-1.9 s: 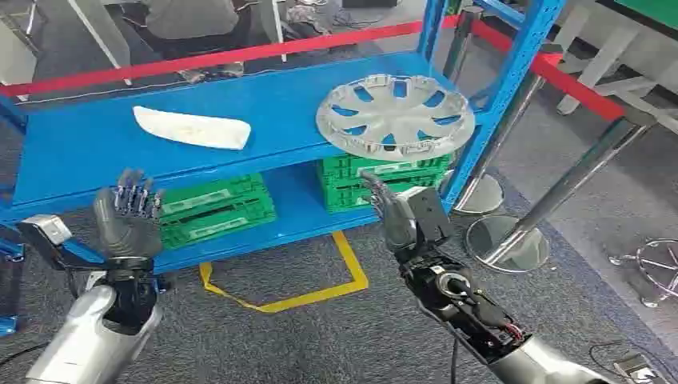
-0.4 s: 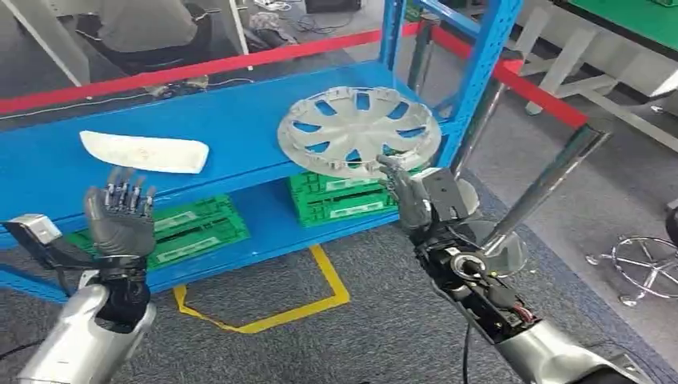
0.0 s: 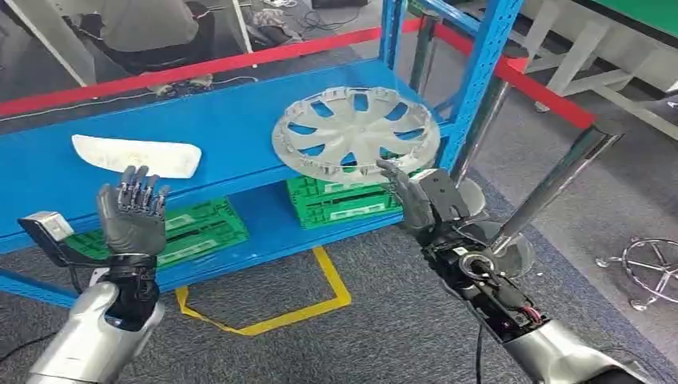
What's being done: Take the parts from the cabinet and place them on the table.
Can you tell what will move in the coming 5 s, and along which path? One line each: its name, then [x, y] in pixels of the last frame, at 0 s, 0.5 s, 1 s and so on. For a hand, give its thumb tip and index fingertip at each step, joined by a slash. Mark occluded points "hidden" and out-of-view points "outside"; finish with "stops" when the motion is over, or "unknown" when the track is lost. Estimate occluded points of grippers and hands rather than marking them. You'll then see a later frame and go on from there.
silver hubcap: [356, 135] [346, 139] [358, 148] [347, 155] [345, 165] [345, 170] [352, 175] [357, 178] stops
left robot hand: [106, 187]/[130, 167] [88, 193]/[111, 172] [112, 189]/[137, 169] [92, 195]/[117, 175] [94, 194]/[118, 174] [90, 196]/[115, 176] [91, 195]/[116, 175] [93, 195]/[117, 175] [92, 197]/[116, 177] [88, 198]/[113, 179] [86, 199]/[111, 180]
right robot hand: [392, 176]/[377, 161] [373, 175]/[357, 156] [398, 175]/[383, 156] [381, 173]/[364, 155] [381, 175]/[375, 158] [366, 192]/[378, 169] [376, 226]/[375, 196] [394, 234]/[384, 201] [420, 208]/[409, 177] [444, 190]/[429, 159] [457, 172]/[438, 139]

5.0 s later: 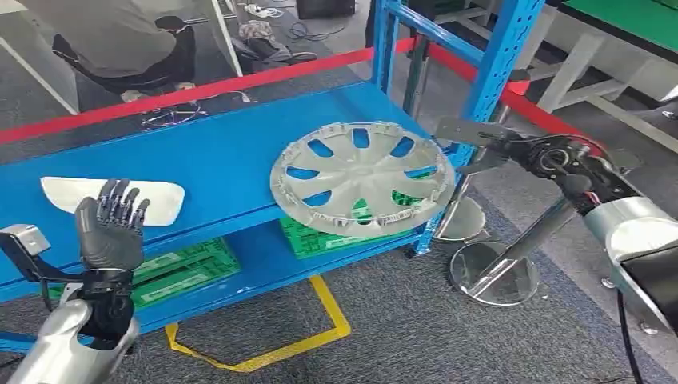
left robot hand: [86, 199]/[111, 180] [83, 198]/[109, 179] [81, 192]/[107, 171] [81, 186]/[107, 165] [83, 186]/[109, 165] [85, 187]/[110, 165] [85, 187]/[110, 166] [86, 187]/[111, 167] stops
right robot hand: [457, 172]/[438, 139] [409, 173]/[407, 136] [368, 191]/[372, 149] [351, 219]/[354, 178] [356, 232]/[354, 192] [365, 236]/[360, 196] [375, 232]/[368, 193] [381, 228]/[372, 188] [382, 226]/[374, 185] stops

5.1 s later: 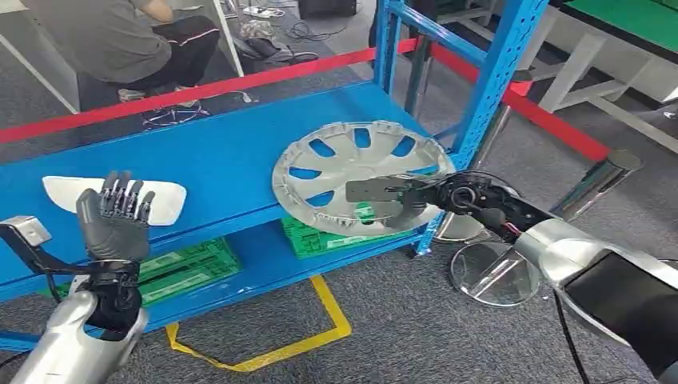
right robot hand: [385, 224]/[374, 181] [389, 226]/[374, 180] [391, 225]/[372, 181] [392, 219]/[370, 176] [393, 212]/[370, 168] [394, 206]/[371, 163] [399, 211]/[374, 168] [402, 218]/[376, 175] [403, 220]/[378, 177] [397, 209]/[384, 172] [399, 207]/[387, 171]

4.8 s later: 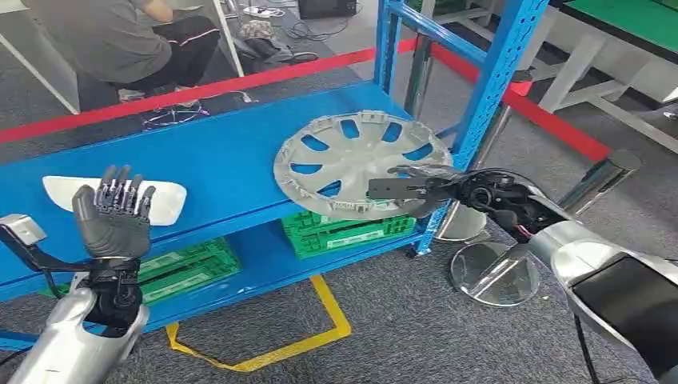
silver hubcap: [363, 165] [364, 165] [364, 165] [364, 165] [364, 165] [364, 165] [364, 163] [362, 152] [356, 135] [350, 118] [331, 118]
right robot hand: [399, 207]/[387, 171] [398, 207]/[388, 172] [397, 207]/[390, 173] [396, 207]/[389, 173] [397, 207]/[391, 174] [398, 205]/[394, 175] [397, 201]/[397, 175] [391, 190]/[398, 168] [381, 171]/[393, 150] [371, 152]/[389, 133] [359, 150]/[386, 126]

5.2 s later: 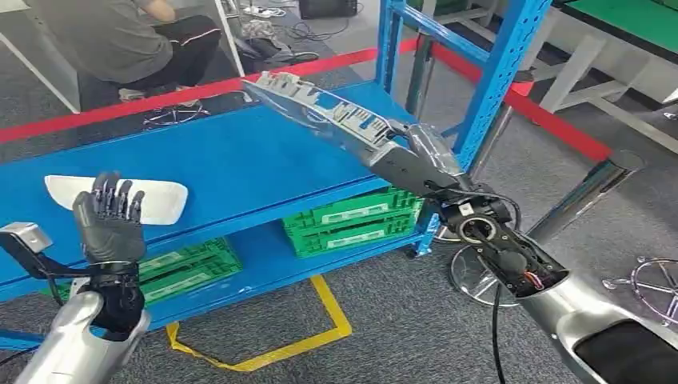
silver hubcap: [326, 119] [310, 98] [304, 93] [303, 91] [301, 92] [298, 95] [295, 100] [311, 108] [287, 114] [311, 117] [278, 126]
left robot hand: [84, 194]/[102, 175] [88, 214]/[97, 177] [139, 192]/[113, 174] [140, 191]/[113, 172] [139, 189]/[112, 171] [137, 188]/[110, 170] [132, 189]/[105, 170] [145, 184]/[117, 165] [122, 192]/[92, 173] [140, 184]/[111, 163] [119, 186]/[89, 164]
right robot hand: [354, 150]/[386, 123] [355, 146]/[393, 111] [353, 148]/[396, 111] [355, 148]/[399, 110] [356, 148]/[399, 110] [353, 150]/[396, 112] [350, 152]/[390, 116] [363, 158]/[404, 121] [337, 160]/[375, 121] [357, 162]/[396, 126] [331, 169]/[367, 130]

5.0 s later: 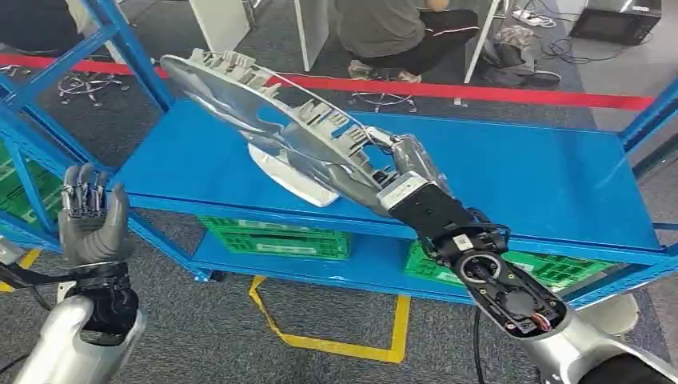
silver hubcap: [278, 126] [283, 133] [252, 136] [238, 143] [240, 147] [235, 147] [230, 148] [248, 148] [246, 149] [277, 152] [285, 150]
left robot hand: [119, 186]/[89, 164] [137, 176]/[108, 157] [124, 178]/[96, 160] [122, 180]/[95, 163] [131, 184]/[102, 164] [126, 181]/[96, 161] [121, 178]/[90, 159] [132, 170]/[102, 150] [117, 175]/[86, 157] [117, 182]/[86, 163] [97, 188]/[62, 169]
right robot hand: [331, 169]/[367, 130] [334, 175]/[372, 137] [311, 182]/[350, 142] [306, 191]/[341, 148] [307, 195]/[342, 152] [303, 195]/[337, 151] [299, 195]/[332, 150] [312, 198]/[346, 151] [301, 194]/[337, 151] [326, 194]/[361, 150] [327, 187]/[363, 147]

